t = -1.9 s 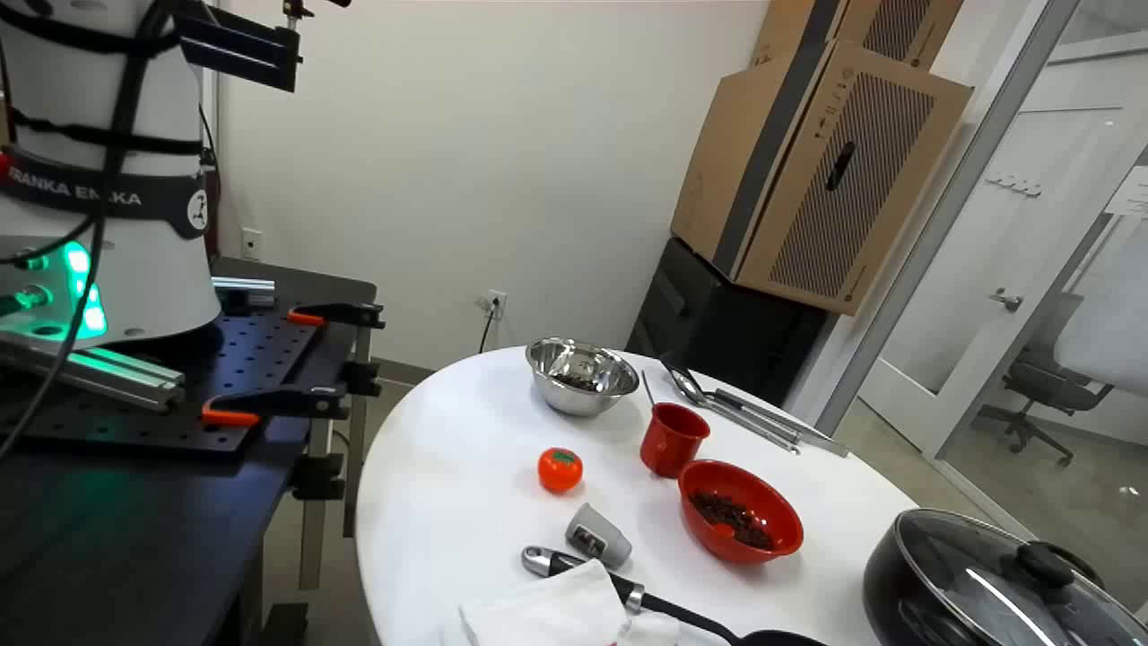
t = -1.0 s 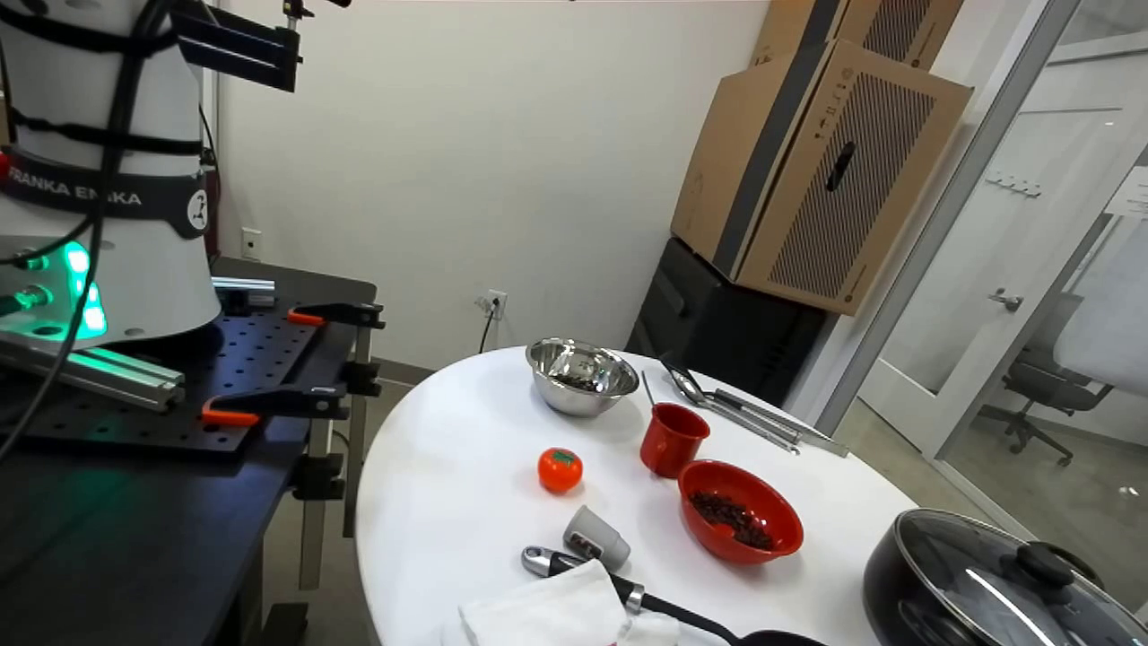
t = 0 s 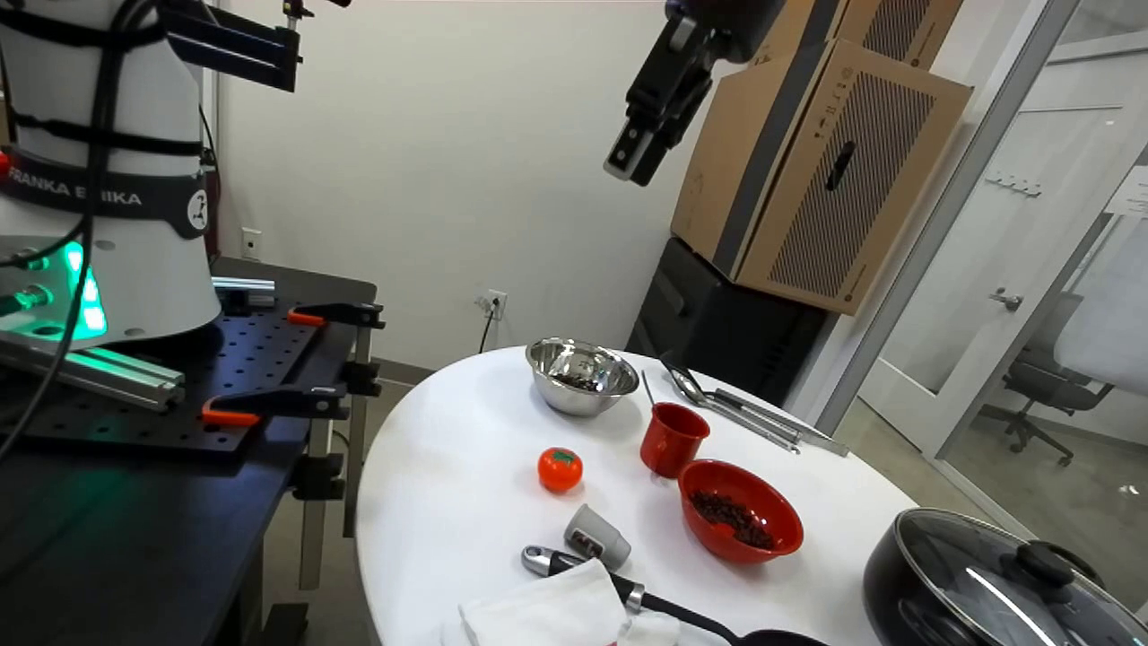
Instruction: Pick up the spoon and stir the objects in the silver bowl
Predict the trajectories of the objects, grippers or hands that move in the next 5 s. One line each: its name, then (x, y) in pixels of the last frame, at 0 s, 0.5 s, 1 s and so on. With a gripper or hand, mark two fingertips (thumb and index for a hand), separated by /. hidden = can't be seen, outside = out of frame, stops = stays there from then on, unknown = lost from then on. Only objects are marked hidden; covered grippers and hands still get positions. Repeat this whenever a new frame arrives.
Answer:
gripper: (617, 176)/(637, 184) (633, 198)/(650, 205) (619, 258)/(639, 254) (593, 393)/(621, 367) (593, 464)/(621, 431) (578, 473)/(606, 439) (499, 513)/(534, 480) (480, 546)/(516, 510) (494, 572)/(531, 534) (501, 582)/(535, 543) (517, 585)/(547, 543)

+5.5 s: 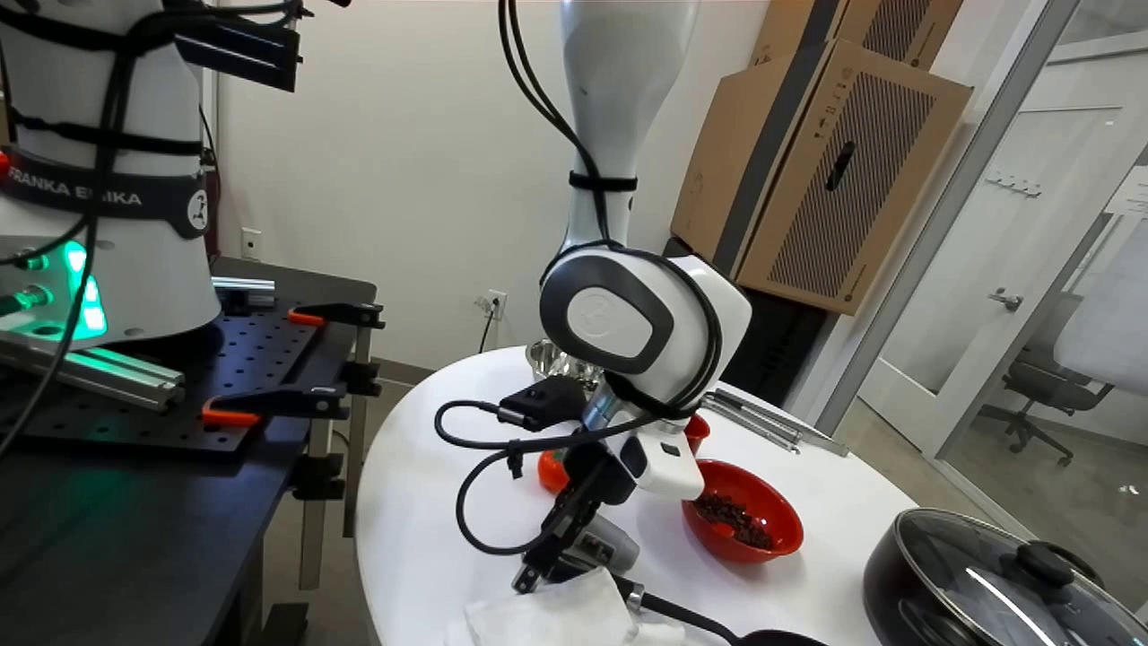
black serving spoon: (682, 608) (682, 608) (682, 608) (690, 602) (700, 594) (693, 548) (667, 456) (637, 393) (617, 376) (604, 354) (579, 325)
small gray shaker: (605, 544) (618, 552) (631, 561) stops
gripper: (522, 591)/(551, 546) (531, 608)/(563, 555) (550, 611)/(573, 568) (558, 594)/(569, 574) (561, 589)/(573, 569) (580, 534)/(589, 513) (572, 459)/(571, 441) (557, 413)/(544, 399) (556, 405)/(541, 393) (564, 379)/(544, 368) (560, 336)/(536, 326)

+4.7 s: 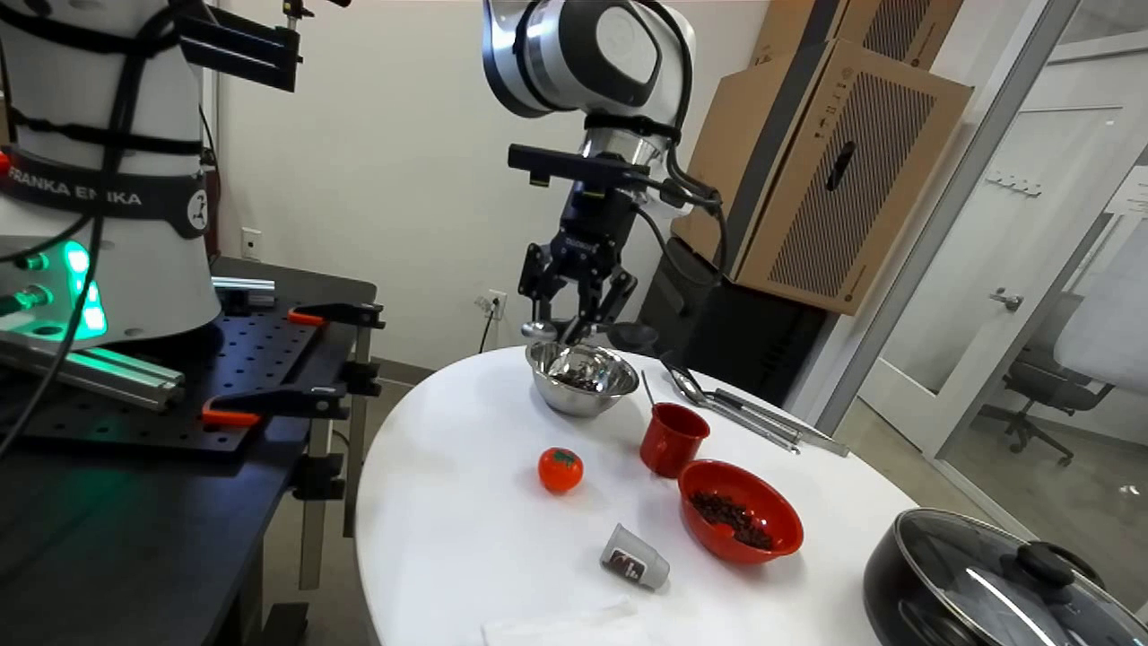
black serving spoon: (594, 334) (569, 318) (567, 330) (569, 339) (572, 344) (576, 343) (584, 343) (595, 347) (595, 344) (605, 343) (619, 338)
gripper: (566, 354)/(543, 345) (560, 325)/(534, 315) (572, 327)/(546, 317) (577, 337)/(552, 327) (594, 333)/(569, 323) (596, 329)/(571, 319) (612, 326)/(586, 319) (628, 328)/(601, 323) (626, 319)/(599, 317) (630, 311)/(605, 313) (647, 301)/(622, 306)

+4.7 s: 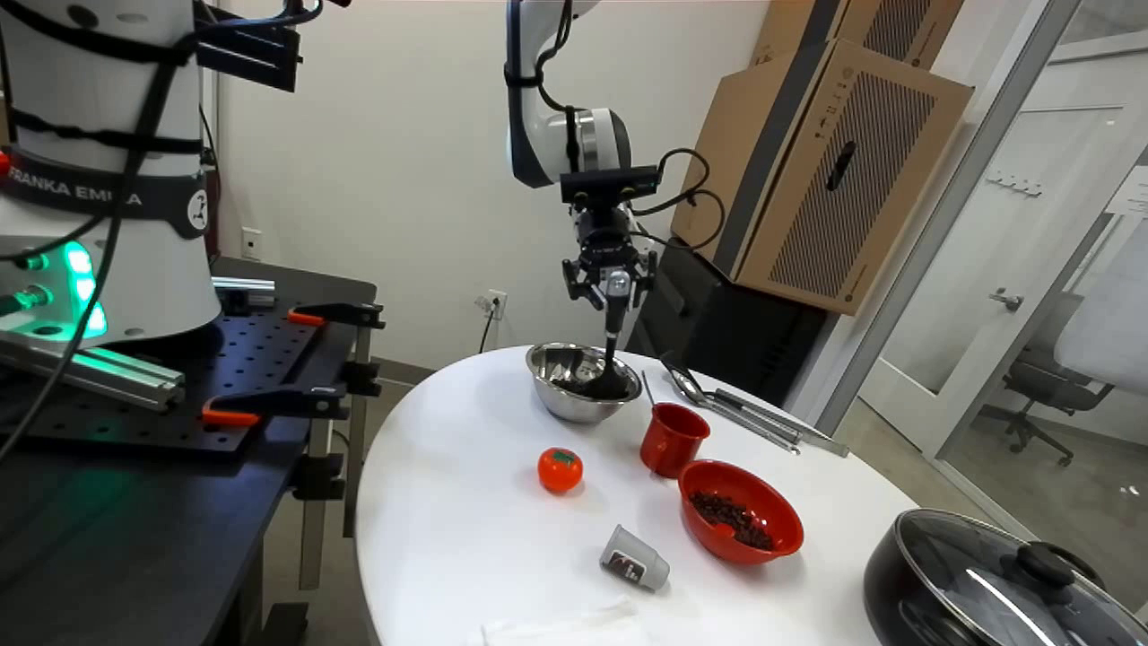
black serving spoon: (610, 343) (623, 336) (614, 334) (600, 333) (593, 336) (593, 336) (598, 339) (599, 338) (596, 336) (587, 331) (600, 334)
passerby's hand: outside outside outside outside outside outside outside outside outside (1120, 330)/(1099, 341) (1045, 329)/(1034, 340)
gripper: (636, 310)/(611, 313) (650, 296)/(625, 301) (650, 277)/(627, 284) (630, 295)/(606, 301) (618, 300)/(595, 305) (626, 299)/(605, 305) (631, 302)/(609, 309) (641, 298)/(618, 306) (628, 295)/(606, 302) (616, 289)/(595, 296) (628, 291)/(607, 300)

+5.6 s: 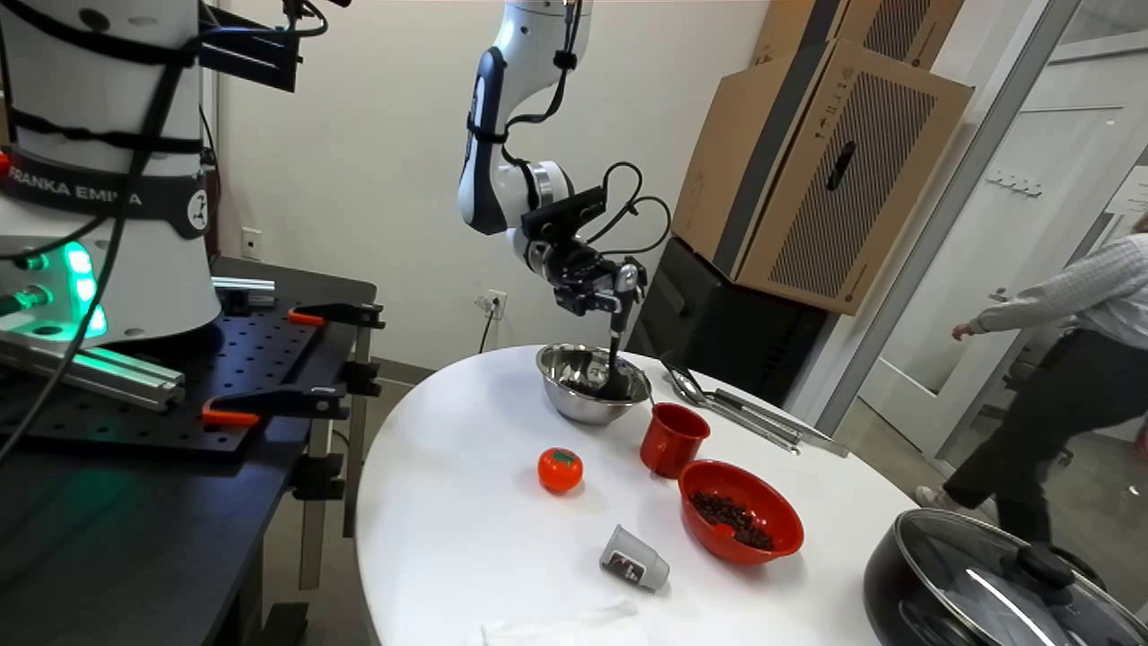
black serving spoon: (615, 337) (624, 331) (617, 323) (605, 315) (593, 312) (584, 311) (586, 315) (596, 323) (610, 324) (601, 319) (589, 315)
passerby's hand: (954, 328)/(956, 339) (917, 335)/(919, 346) outside outside outside outside outside outside outside outside outside
gripper: (646, 299)/(626, 309) (655, 282)/(636, 293) (648, 272)/(631, 281) (639, 258)/(624, 267) (626, 252)/(610, 259) (615, 260)/(600, 267) (617, 262)/(601, 269) (630, 275)/(615, 284) (645, 274)/(629, 284) (637, 269)/(620, 278) (623, 261)/(608, 268)

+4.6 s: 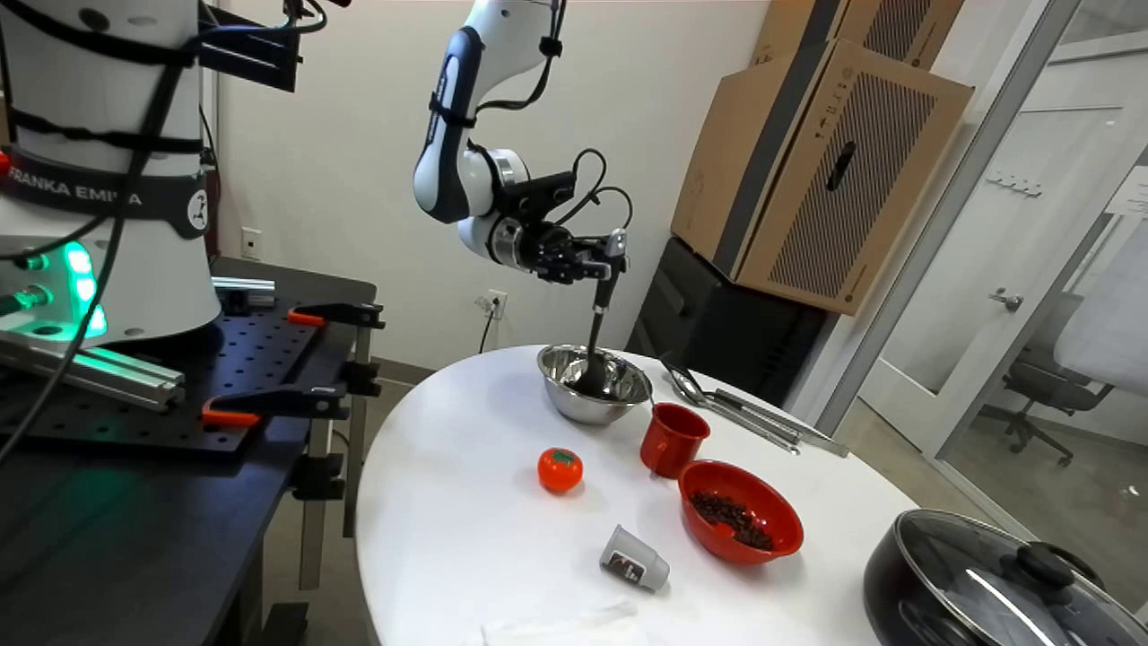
silver bowl: (594, 384) (594, 384) (591, 382) (587, 381) (587, 380) (587, 380) (585, 379) (579, 373) (575, 369) stops
gripper: (633, 266)/(617, 274) (622, 262)/(606, 269) (624, 267)/(608, 274) (632, 276)/(616, 284) (640, 279)/(624, 289) (648, 276)/(632, 286) (642, 280)/(625, 289) (627, 291)/(611, 300) (629, 293)/(613, 302) (642, 294)/(625, 304) (635, 302)/(618, 312)

